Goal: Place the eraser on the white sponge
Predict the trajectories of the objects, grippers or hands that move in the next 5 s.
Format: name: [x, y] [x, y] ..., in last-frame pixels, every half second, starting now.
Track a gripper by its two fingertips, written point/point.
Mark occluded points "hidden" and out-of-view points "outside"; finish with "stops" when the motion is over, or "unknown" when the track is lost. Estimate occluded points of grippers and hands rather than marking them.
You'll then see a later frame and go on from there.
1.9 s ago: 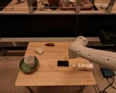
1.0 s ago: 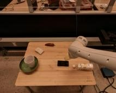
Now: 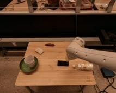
robot's right gripper: [74, 57]/[66, 60] [72, 56]/[64, 58] [71, 57]/[64, 60] [70, 58]/[63, 60] [69, 58]/[62, 60] [70, 59]/[63, 61] [67, 60]/[60, 62] [65, 60]/[59, 63] [64, 58]/[57, 61] [64, 59]/[57, 62] [66, 57]/[56, 64]

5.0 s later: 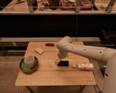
robot's right gripper: [66, 57]/[56, 64] [64, 56]/[58, 65] [64, 58]/[57, 67] [64, 58]/[58, 67] [65, 59]/[59, 65] [64, 60]/[61, 63] [64, 54]/[59, 60] [64, 57]/[59, 66] [63, 62]/[60, 72] [64, 60]/[60, 70] [64, 58]/[60, 68]

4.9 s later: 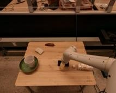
black rectangular eraser: [63, 64] [64, 64] [63, 63] [61, 60] [60, 57] [60, 54] [58, 51] [57, 50] [55, 50] [53, 49] [51, 49]
robot's right gripper: [64, 58]/[60, 68] [65, 59]/[60, 68] [63, 61]/[61, 65] [60, 58]/[59, 62] [60, 55]/[59, 58] [59, 52]/[57, 56] [58, 50]/[56, 54] [57, 48]/[55, 51] [53, 47]/[52, 51] [54, 47]/[53, 50] [49, 46]/[47, 50]

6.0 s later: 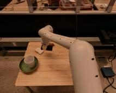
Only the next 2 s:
black rectangular eraser: [47, 48] [46, 47] [45, 47] [42, 47] [41, 46]
robot's right gripper: [46, 47]/[45, 50] [45, 46]/[44, 49] [44, 47]/[43, 48] [41, 46]/[41, 47] [39, 46]/[39, 47]

